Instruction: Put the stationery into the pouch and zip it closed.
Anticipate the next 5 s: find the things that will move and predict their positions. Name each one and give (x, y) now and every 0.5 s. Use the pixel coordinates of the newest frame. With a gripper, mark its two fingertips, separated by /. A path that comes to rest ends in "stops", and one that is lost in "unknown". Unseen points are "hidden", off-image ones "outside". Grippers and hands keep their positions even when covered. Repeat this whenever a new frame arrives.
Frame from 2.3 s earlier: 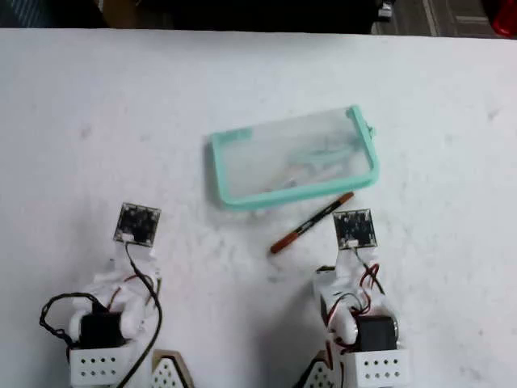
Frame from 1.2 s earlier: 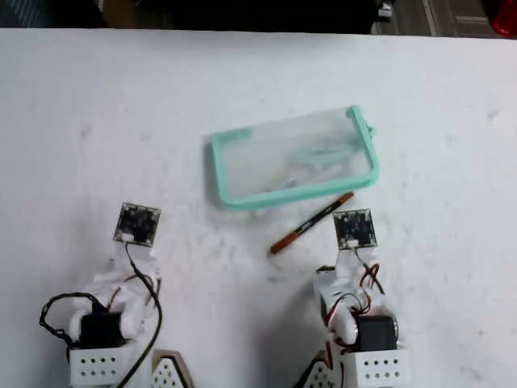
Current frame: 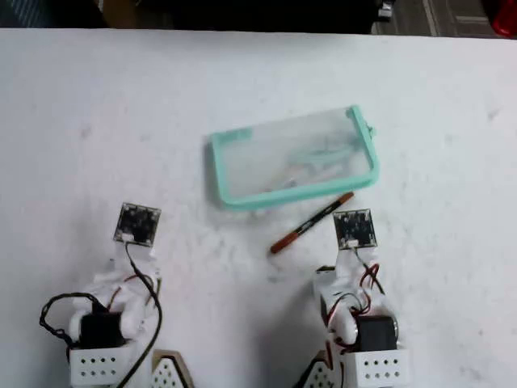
left gripper: (139, 268)/(144, 268) (139, 268)/(144, 268) (139, 268)/(144, 268) (139, 268)/(144, 268) (139, 268)/(144, 268) (139, 268)/(144, 268) (139, 268)/(144, 268) (139, 268)/(144, 268) (139, 268)/(144, 268) (139, 268)/(144, 268) (135, 238)/(140, 238)

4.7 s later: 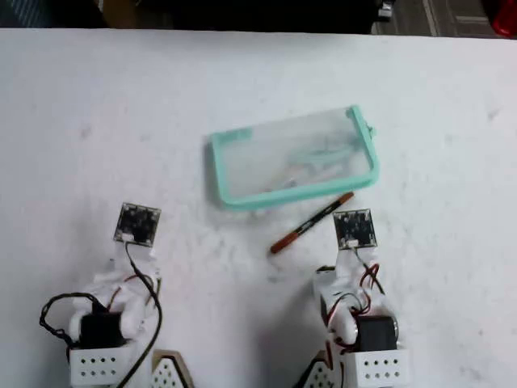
left gripper: (139, 268)/(144, 268) (132, 218)/(137, 218) (122, 189)/(126, 190) (145, 169)/(149, 171) (176, 190)/(181, 191) (171, 198)/(176, 199) (169, 197)/(174, 198) (173, 191)/(179, 192) (174, 198)/(181, 200) stops
right gripper: (334, 268)/(340, 268) (334, 268)/(340, 268) (334, 268)/(340, 268) (334, 268)/(340, 268) (328, 249)/(333, 249) (337, 202)/(342, 202) (348, 186)/(354, 186) (358, 195)/(364, 196) (353, 202)/(359, 202) (350, 204)/(356, 202) (410, 142)/(418, 142)

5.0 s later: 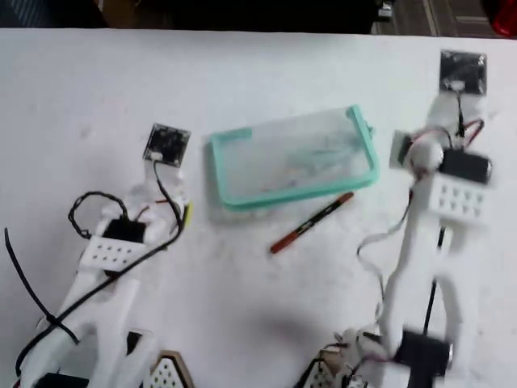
translucent pouch with mint zipper: (294, 158) (283, 157) (263, 160) (251, 163) (249, 163) (246, 162) (245, 162) (243, 162) stops
right gripper: (410, 142)/(418, 142) (376, 150)/(386, 152) (340, 174)/(352, 171) (325, 186)/(341, 180) (325, 183)/(344, 177) (326, 179)/(347, 174) (325, 173)/(349, 167) (325, 166)/(350, 159) (325, 166)/(352, 159) (322, 181)/(348, 177) (316, 183)/(340, 181)

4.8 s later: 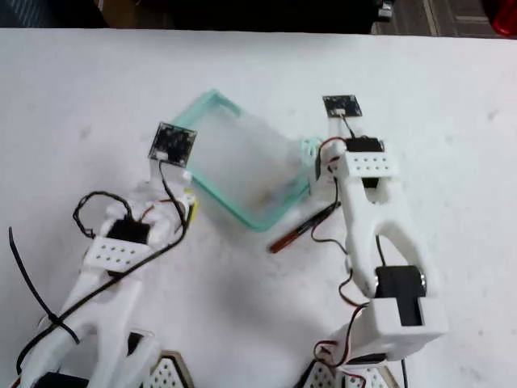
translucent pouch with mint zipper: (241, 162) (240, 159) (240, 159) (240, 158) (239, 157) (242, 157) (266, 169) (291, 182) (254, 207) (260, 235) (251, 241)
left gripper: (180, 189)/(187, 190) (180, 189)/(187, 190) (180, 189)/(187, 190) (180, 188)/(187, 189) (180, 188)/(187, 189) (177, 189)/(185, 190) (162, 191)/(174, 192) (147, 194)/(164, 194) (142, 194)/(161, 194) (142, 194)/(161, 194) (150, 190)/(169, 192)
right gripper: (316, 183)/(340, 180) (317, 183)/(339, 183) (316, 177)/(341, 175) (314, 172)/(340, 168) (305, 173)/(327, 169) (306, 166)/(315, 162) (310, 141)/(319, 138) (313, 116)/(324, 114) (279, 138)/(288, 134) (268, 160)/(277, 155) (253, 168)/(261, 162)

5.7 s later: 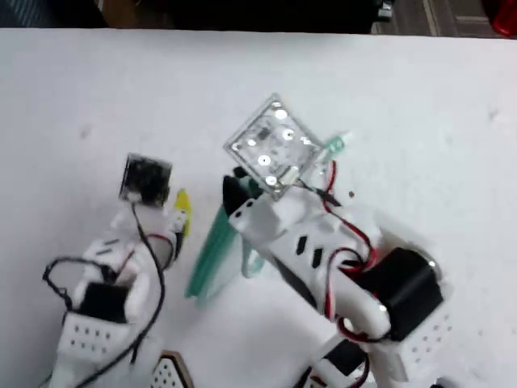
translucent pouch with mint zipper: (228, 241) (218, 226) (214, 207) (214, 186) (222, 214) (225, 236) (216, 238) (208, 254) (209, 250) (225, 213) (214, 189)
left gripper: (162, 184)/(183, 188) (183, 196)/(196, 203) (190, 199)/(199, 208) (187, 194)/(195, 206) (196, 207)/(209, 216) (166, 205)/(191, 221) (169, 218)/(202, 254) (205, 240)/(229, 285) (214, 238)/(230, 278) (207, 219)/(218, 240) (190, 197)/(207, 206)
right gripper: (225, 175)/(234, 169) (206, 152)/(215, 146) (200, 133)/(208, 128) (201, 116)/(209, 112) (201, 166)/(208, 160) (207, 204)/(214, 198) (213, 248)/(218, 241) (225, 274)/(226, 266) (211, 263)/(212, 255) (201, 214)/(204, 204) (223, 166)/(236, 153)

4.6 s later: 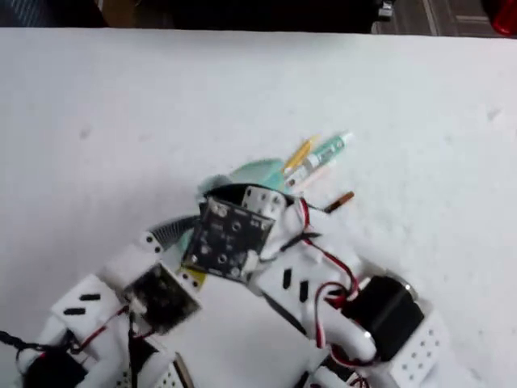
translucent pouch with mint zipper: (229, 206) (210, 184) (210, 184) (210, 187) (205, 182) (202, 182) (208, 184) (214, 187) (220, 189) (222, 191) (225, 192)
left gripper: (205, 215)/(216, 232) (187, 192)/(204, 200) (187, 192)/(204, 200) (189, 192)/(204, 200) (186, 191)/(200, 198) (185, 192)/(201, 200) (189, 196)/(206, 205) (193, 199)/(211, 210) (196, 203)/(217, 216) (201, 203)/(219, 214) (205, 203)/(221, 213)
right gripper: (200, 205)/(203, 194) (229, 157)/(245, 143) (200, 166)/(242, 134) (192, 171)/(226, 146) (186, 167)/(201, 156) (182, 162)/(195, 154) (187, 168)/(198, 160) (191, 173)/(201, 166) (196, 178)/(204, 172) (207, 176)/(215, 169) (215, 174)/(224, 167)

